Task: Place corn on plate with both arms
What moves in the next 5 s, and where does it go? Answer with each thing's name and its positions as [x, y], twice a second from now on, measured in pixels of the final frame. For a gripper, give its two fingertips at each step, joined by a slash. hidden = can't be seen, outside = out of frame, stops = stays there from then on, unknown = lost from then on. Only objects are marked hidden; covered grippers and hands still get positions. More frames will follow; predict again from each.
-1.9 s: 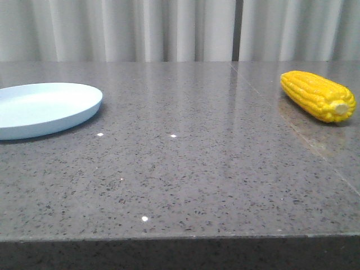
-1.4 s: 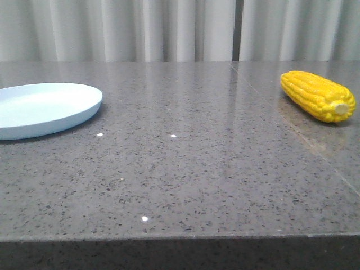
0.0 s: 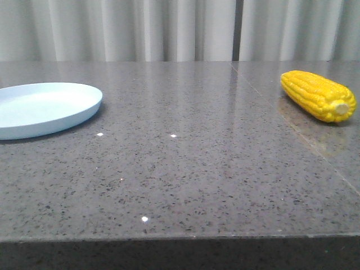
light blue plate: [34, 110] [34, 110] [34, 110] [34, 110] [34, 110] [34, 110] [44, 101] [87, 89] [158, 98] [161, 110] [161, 110]
robot's left gripper: outside outside outside outside outside outside outside [26, 53]/[27, 52] [101, 86]/[102, 85] [88, 79]/[116, 68] [27, 11]/[32, 10]

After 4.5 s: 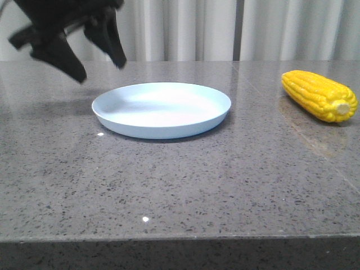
yellow corn cob: [318, 96] [318, 96] [318, 96] [318, 96] [318, 96] [318, 96] [312, 81] [279, 49] [179, 65] [171, 95] [169, 96]
robot's left gripper: [86, 73]/[115, 62] [24, 10]/[27, 9] outside outside outside stops
robot's right gripper: outside outside outside outside outside [318, 59]/outside [303, 85]/[330, 89] [267, 29]/[294, 35] [162, 55]/[193, 59] [159, 86]/[188, 89] [154, 48]/[198, 57]

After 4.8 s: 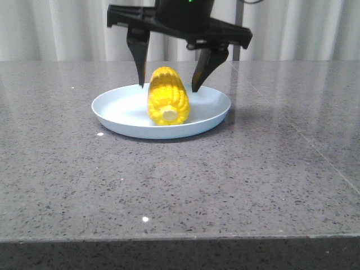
robot's right gripper: [152, 77]/[193, 83] outside/[242, 3] outside outside outside outside stops

